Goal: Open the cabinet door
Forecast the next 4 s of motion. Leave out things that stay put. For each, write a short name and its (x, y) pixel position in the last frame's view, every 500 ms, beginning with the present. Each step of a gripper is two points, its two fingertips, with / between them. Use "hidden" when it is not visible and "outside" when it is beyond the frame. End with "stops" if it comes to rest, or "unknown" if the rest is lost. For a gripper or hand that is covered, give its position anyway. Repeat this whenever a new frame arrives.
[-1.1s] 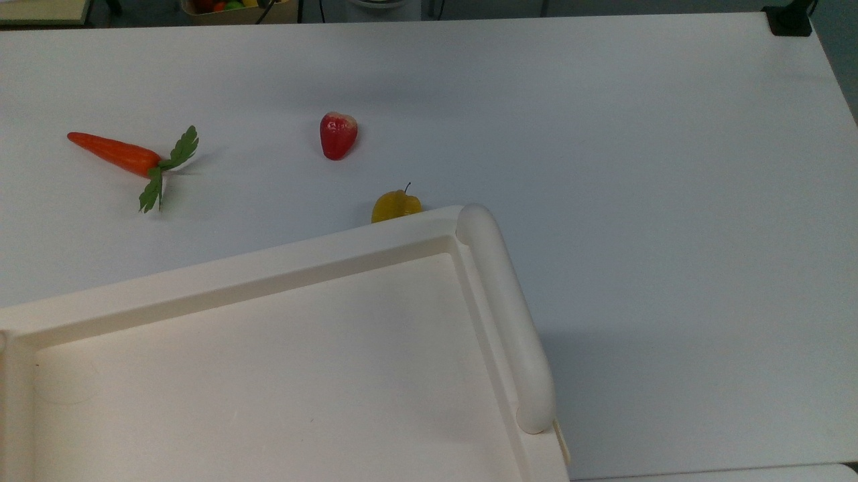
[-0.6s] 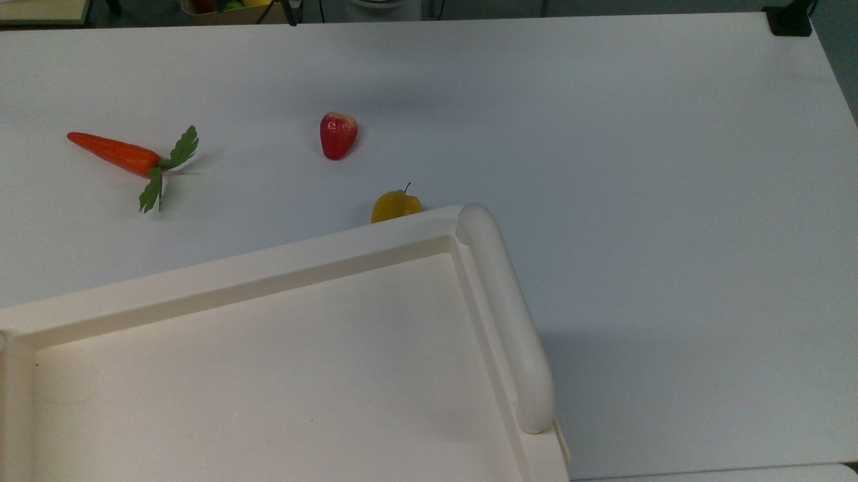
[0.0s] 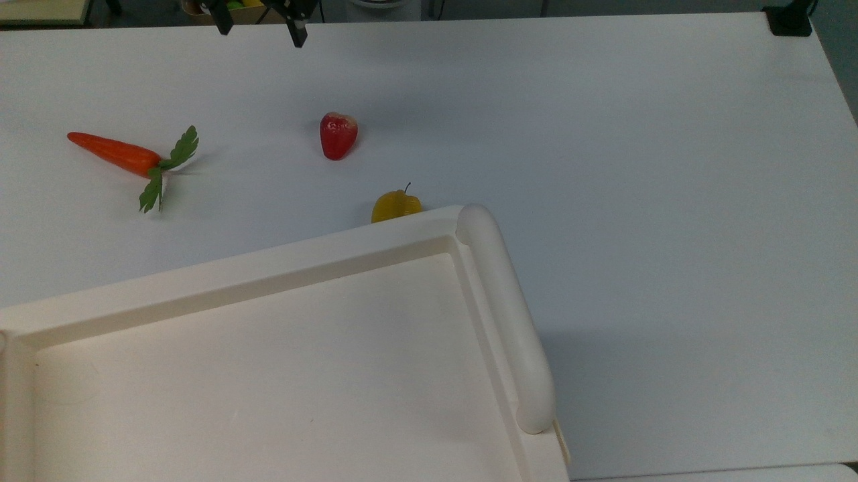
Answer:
white cabinet door: hidden hidden hidden hidden hidden hidden hidden (247, 263) (205, 230)
gripper: (236, 33)/(303, 44) (267, 116)/(346, 119) (333, 185)/(421, 180) (363, 235)/(455, 229) (368, 266)/(430, 262) (394, 268)/(408, 267) (392, 257)/(405, 257) (354, 189)/(367, 188) (224, 94)/(268, 98)

